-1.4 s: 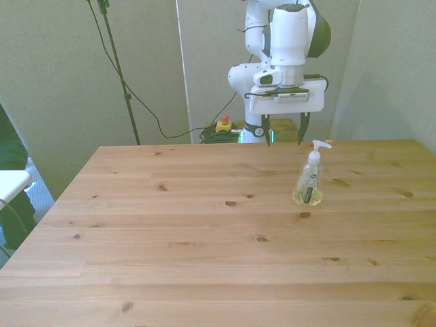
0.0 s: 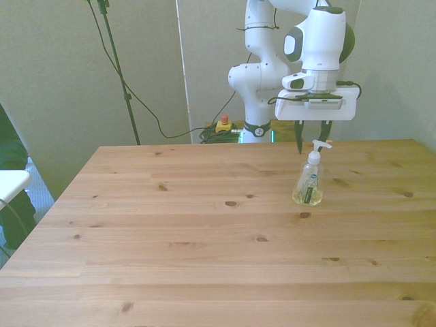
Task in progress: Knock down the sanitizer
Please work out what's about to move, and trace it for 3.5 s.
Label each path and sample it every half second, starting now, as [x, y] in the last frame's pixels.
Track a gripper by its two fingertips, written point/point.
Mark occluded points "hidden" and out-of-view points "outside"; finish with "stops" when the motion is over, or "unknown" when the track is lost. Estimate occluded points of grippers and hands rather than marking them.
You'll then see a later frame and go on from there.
clear sanitizer pump bottle: [310, 178] [310, 178] [312, 182] [330, 225] [332, 230] stops
robot gripper: [300, 154]/[320, 153] [304, 159]/[315, 159] [306, 170]/[310, 170] [308, 189]/[311, 189] [319, 202]/[321, 202] [326, 198]/[330, 198] [311, 172]/[323, 173] [296, 159]/[318, 160]

